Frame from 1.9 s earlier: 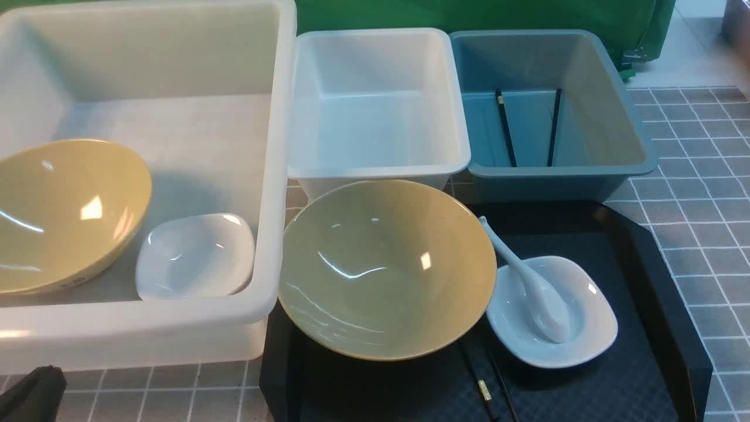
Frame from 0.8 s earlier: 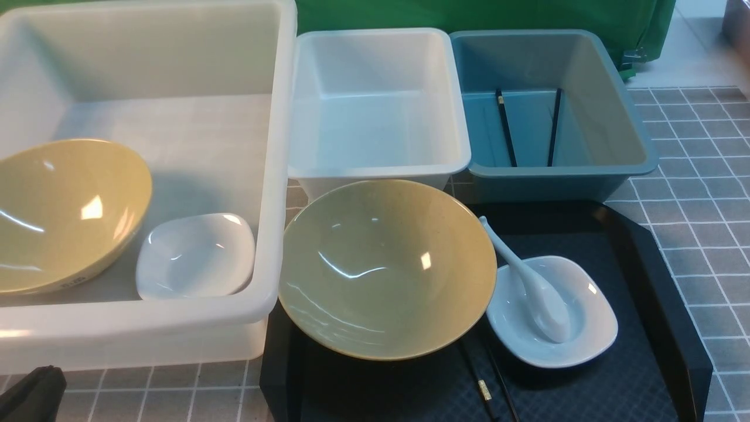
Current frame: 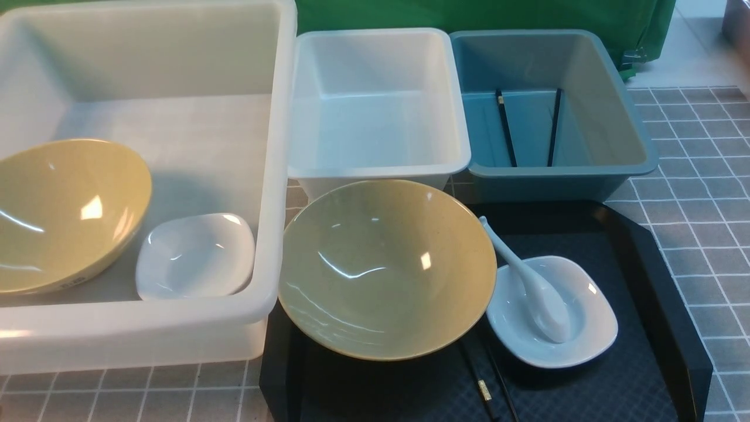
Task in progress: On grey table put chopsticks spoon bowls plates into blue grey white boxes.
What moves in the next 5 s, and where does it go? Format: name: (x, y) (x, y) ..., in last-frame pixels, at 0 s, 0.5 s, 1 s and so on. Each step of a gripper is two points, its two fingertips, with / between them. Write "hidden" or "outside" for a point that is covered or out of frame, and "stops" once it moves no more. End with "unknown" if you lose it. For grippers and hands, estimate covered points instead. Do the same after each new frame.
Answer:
large yellow bowl: (387, 270) (387, 270) (387, 270) (387, 270) (387, 270) (401, 272) (419, 275) (437, 278) (451, 281) (390, 130) (126, 139)
white soup spoon: (532, 288) (532, 288) (532, 288) (532, 288) (532, 288) (537, 287) (543, 286) (550, 284) (561, 281) stops
small white dish: (552, 312) (552, 312) (552, 312) (552, 312) (552, 312) (560, 313) (570, 315) (580, 317) (589, 319) stops
black chopstick with gold band: (458, 333) (458, 333) (458, 333) (458, 333) (458, 333) (466, 332) (476, 330) (487, 329) stops
robot's left gripper: outside outside (47, 82)/(47, 82) (343, 156)/(343, 156) (427, 242)/(427, 242) (513, 310)/(513, 311) (402, 198)/(420, 216) (355, 223)/(387, 246) (379, 215)/(385, 219) (344, 64)/(346, 64) outside
robot's right gripper: outside outside outside outside (712, 367)/(716, 365) (710, 355)/(714, 353) stops

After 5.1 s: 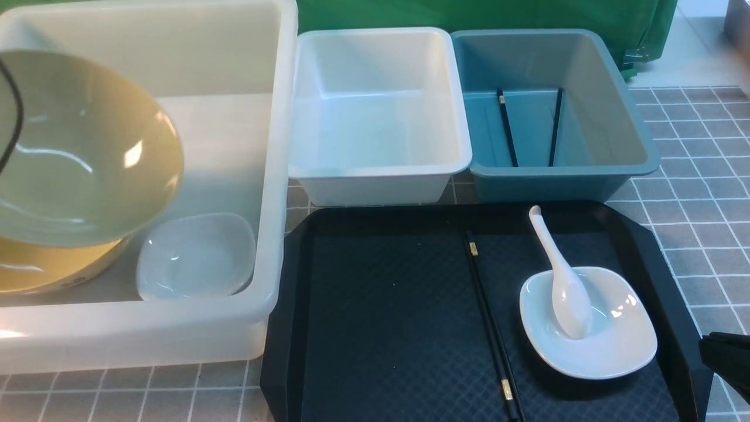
large yellow bowl: (63, 149) (42, 202) (54, 204) stops
white soup spoon: (562, 281) (562, 281) (562, 281) (553, 252) (529, 180) (504, 107) (476, 85) (442, 140) (429, 162) stops
robot's left gripper: outside outside outside (111, 170)/(112, 171) (134, 333)/(134, 334) (119, 302)/(119, 302) (119, 302)/(119, 302) (121, 302)/(121, 302) stops
robot's right gripper: (706, 353)/(714, 348) (706, 352)/(714, 347) (693, 353)/(710, 344) (569, 263)/(600, 252) (530, 269)/(546, 261) (521, 150)/(533, 145) (412, 12)/(425, 6) (383, 106)/(409, 91) (624, 149)/(661, 134) (622, 291)/(658, 282) (603, 310)/(621, 305)

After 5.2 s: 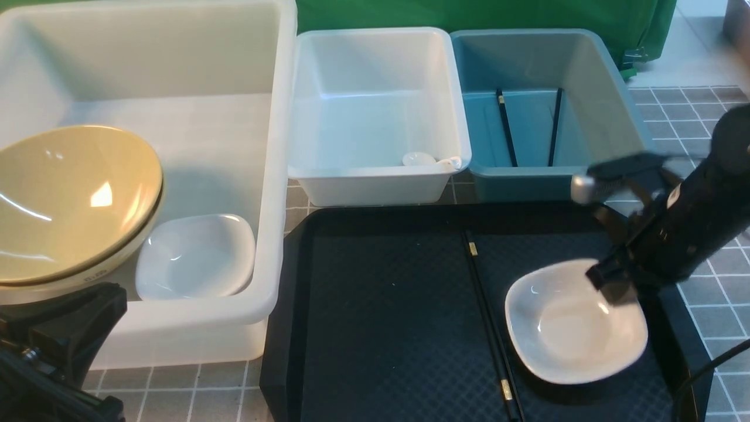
small white dish: (575, 321) (447, 179) (187, 205) (190, 225) (193, 245) (195, 253) (195, 253) (195, 253) hidden hidden hidden
black chopstick with gold band: (489, 328) (489, 328) (489, 328) (489, 328) (489, 328) (489, 328) (489, 328) (489, 328) (489, 328) (479, 322) (464, 314)
black chopstick with gold band: (493, 325) (493, 325) (493, 325) (493, 325) (493, 325) (493, 325) (493, 325) (493, 325) (493, 325) (485, 320) (474, 314)
robot's left gripper: (120, 296)/(121, 296) (71, 263)/(72, 263) outside outside (26, 254)/(27, 254) (263, 199)/(264, 199) (443, 254)/(443, 254) (457, 269)/(481, 283) (470, 297)/(513, 331) (468, 310)/(487, 326) (475, 307)/(475, 308)
robot's right gripper: (607, 298)/(619, 294) (459, 32)/(465, 28) (212, 159)/(216, 154) (207, 207)/(224, 185) (373, 3)/outside (703, 233)/(716, 226) (694, 343)/(706, 335) (690, 326)/(702, 319) (689, 326)/(703, 319) (690, 327)/(705, 320) (692, 331)/(709, 322)

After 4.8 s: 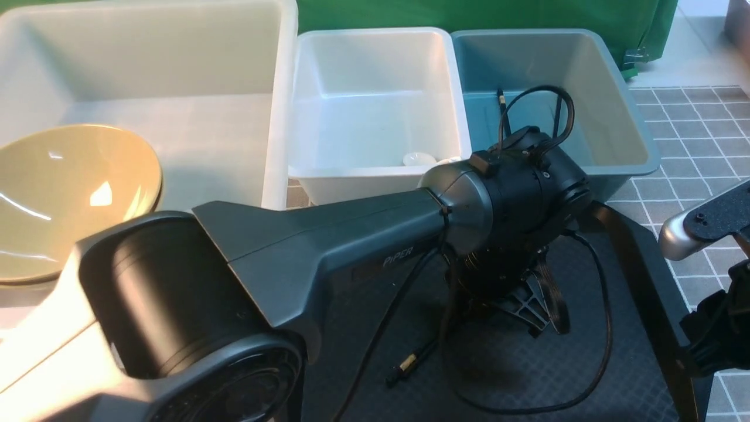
black chopstick with gold band: (464, 313) (463, 315) (463, 315) (466, 313) (468, 312) (466, 311) (459, 304) (454, 295) (454, 292) (459, 303) (451, 308)
black chopstick with gold band: (473, 313) (475, 315) (475, 315) (475, 314) (475, 313) (473, 311) (468, 303) (465, 297) (467, 296) (470, 303) (465, 308)
robot's left gripper: (468, 310)/(470, 312) (481, 292)/(481, 292) (459, 311)/(480, 332) (473, 320)/(476, 324) (490, 260)/(490, 261) (450, 309)/(475, 328) (439, 323)/(443, 326) (463, 290)/(463, 290) (471, 268)/(482, 280) (462, 302)/(470, 311) (472, 289)/(473, 289)
robot's right gripper: (691, 332)/(708, 323) (698, 323)/(716, 313) (698, 321)/(718, 311) (698, 321)/(719, 310) (697, 319)/(718, 308) (696, 319)/(718, 308) (694, 315)/(716, 304) stops

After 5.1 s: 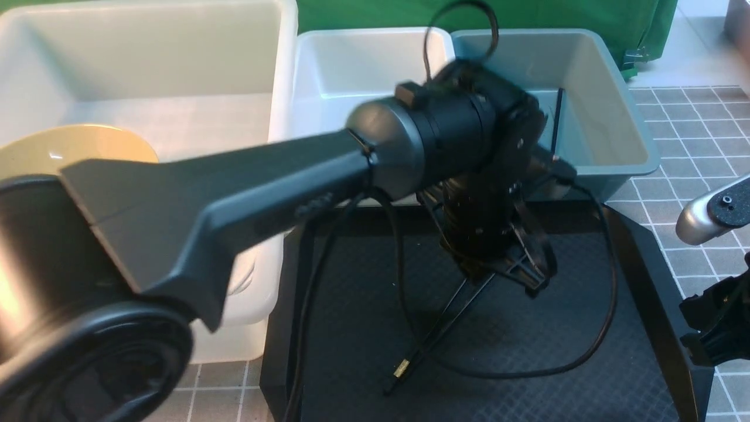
black chopstick with gold band: (449, 308) (449, 311) (448, 310) (445, 301) (502, 170) (541, 92) (539, 133) (538, 131) (537, 131) stops
black chopstick with gold band: (464, 308) (464, 309) (464, 309) (464, 309) (464, 309) (464, 309) (464, 309) (464, 309) (486, 260) (541, 136) (560, 95)
robot's left gripper: (479, 277)/(479, 277) (451, 288)/(456, 293) (445, 303)/(451, 309) (455, 287)/(456, 288) (538, 146)/(539, 147) (547, 28)/(550, 30) (481, 105)/(512, 121) (465, 276)/(486, 297) (480, 290)/(481, 291) (563, 112)/(564, 113) (553, 35)/(563, 39)

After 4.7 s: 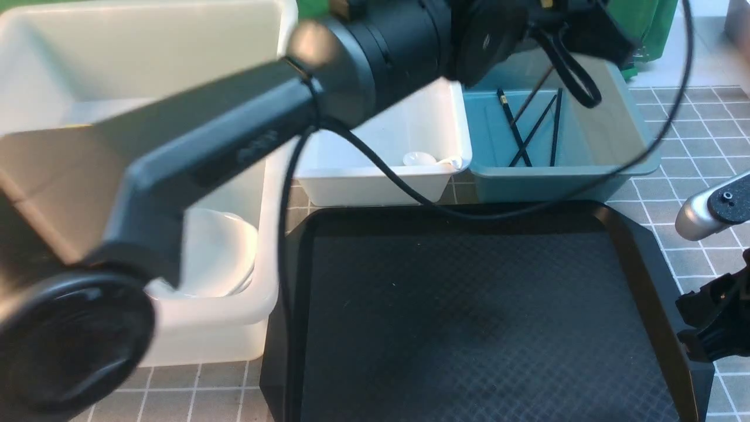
black chopstick with gold band: (548, 70) (568, 111) (499, 126) (485, 129) stops
robot's left gripper: outside (521, 70)/(545, 81) outside outside (40, 288)/(41, 288) (32, 280)/(33, 280) (32, 280)/(33, 280) (32, 280)/(33, 280) (32, 280)/(33, 280) (19, 315)/(20, 315) (33, 376)/(34, 376)
robot's right gripper: (686, 311)/(710, 300) (685, 310)/(709, 300) (699, 288)/(716, 277) outside outside outside outside outside stops

